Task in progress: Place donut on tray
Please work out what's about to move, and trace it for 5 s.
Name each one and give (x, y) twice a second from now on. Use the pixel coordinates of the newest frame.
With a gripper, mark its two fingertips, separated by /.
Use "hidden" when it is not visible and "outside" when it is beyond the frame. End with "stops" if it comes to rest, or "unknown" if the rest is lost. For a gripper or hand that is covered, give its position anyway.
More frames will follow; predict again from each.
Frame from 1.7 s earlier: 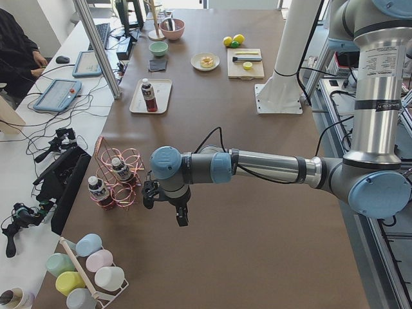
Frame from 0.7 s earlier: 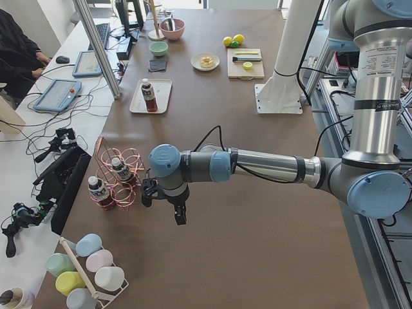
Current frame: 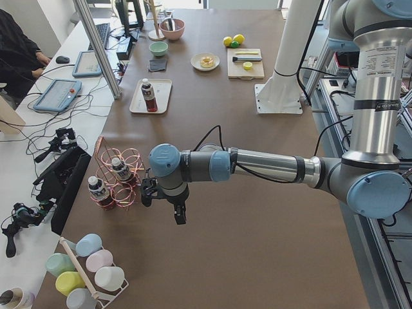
right gripper: outside outside outside outside outside outside outside (193, 15)/(193, 13) (191, 26)/(192, 24) (193, 40)/(194, 37) (197, 49)/(197, 46)

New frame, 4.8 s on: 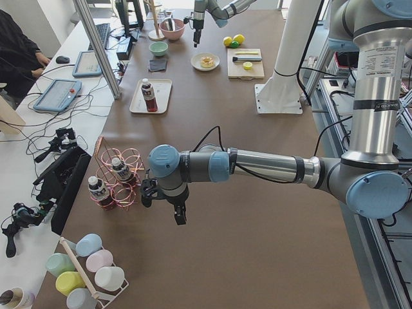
cream plate with donut: (205, 62) (205, 62) (205, 62) (204, 61) (202, 59) (197, 49) (189, 46) (179, 53) (167, 62) (155, 70) (149, 76)
right gripper: (195, 47)/(196, 44) (199, 51)/(200, 48) (204, 55)/(204, 52) (204, 54)/(204, 52) (203, 51)/(204, 49) (200, 42)/(201, 40) (194, 40)/(195, 39) (187, 48)/(187, 46) (177, 57)/(178, 56) (168, 67)/(169, 65) (163, 74)/(164, 72)

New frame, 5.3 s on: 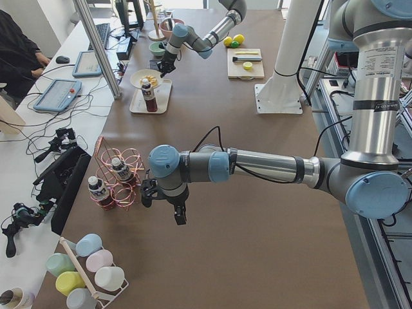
cream plate with donut: (146, 80) (148, 83) (149, 86) stops
right gripper: (161, 77)/(162, 76) (162, 79)/(164, 78) (163, 80)/(166, 80) (163, 81)/(168, 82) (158, 78)/(170, 80) (164, 68)/(176, 67) (172, 55)/(183, 51) (181, 42)/(190, 35) (188, 31)/(194, 25) (194, 21)/(198, 17) (200, 11)/(201, 9)

